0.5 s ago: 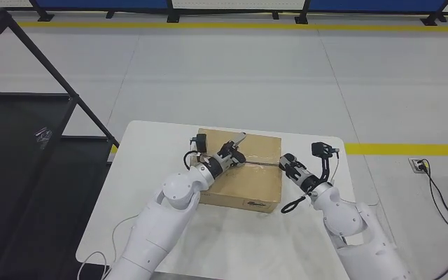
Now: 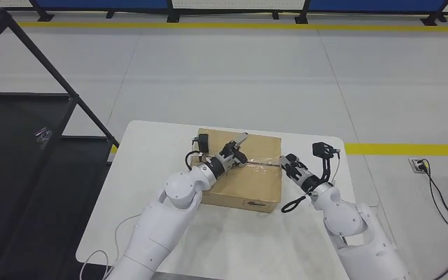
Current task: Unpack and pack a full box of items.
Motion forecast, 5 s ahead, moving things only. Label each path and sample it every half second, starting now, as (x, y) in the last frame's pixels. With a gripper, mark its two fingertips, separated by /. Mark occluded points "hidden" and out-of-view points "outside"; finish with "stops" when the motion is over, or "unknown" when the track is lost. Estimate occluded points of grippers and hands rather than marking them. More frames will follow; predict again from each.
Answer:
robot's left gripper: (242, 157)/(245, 133) (243, 158)/(247, 133) (252, 159)/(257, 135) (264, 160)/(269, 136) (274, 161)/(283, 137) (276, 152)/(284, 129) (220, 127)/(221, 111) (156, 140)/(148, 128) (141, 146)/(125, 133) (129, 151)/(109, 139) (122, 156)/(99, 146)
robot's right gripper: (278, 156)/(284, 158) (292, 149)/(297, 152) (302, 151)/(306, 155) (313, 157)/(316, 161) (321, 160)/(324, 164) (320, 154)/(322, 159) (281, 146)/(283, 150) (255, 153)/(259, 158) (239, 153)/(244, 158) (221, 154)/(227, 158) (202, 153)/(209, 157)

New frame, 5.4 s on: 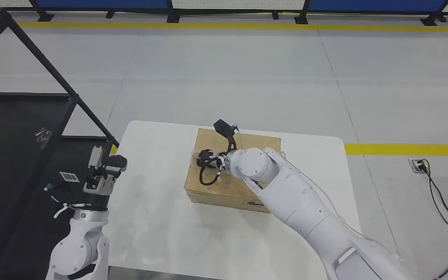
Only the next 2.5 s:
robot's left gripper: (120, 158)/(96, 148) (123, 158)/(99, 148) (127, 155)/(105, 144) (130, 151)/(109, 139) (135, 148)/(114, 136) (135, 148)/(115, 136)
robot's right gripper: (191, 154)/(199, 158) (193, 149)/(203, 154) (208, 151)/(220, 158) (226, 148)/(239, 157) (256, 148)/(271, 164) (295, 149)/(299, 170)

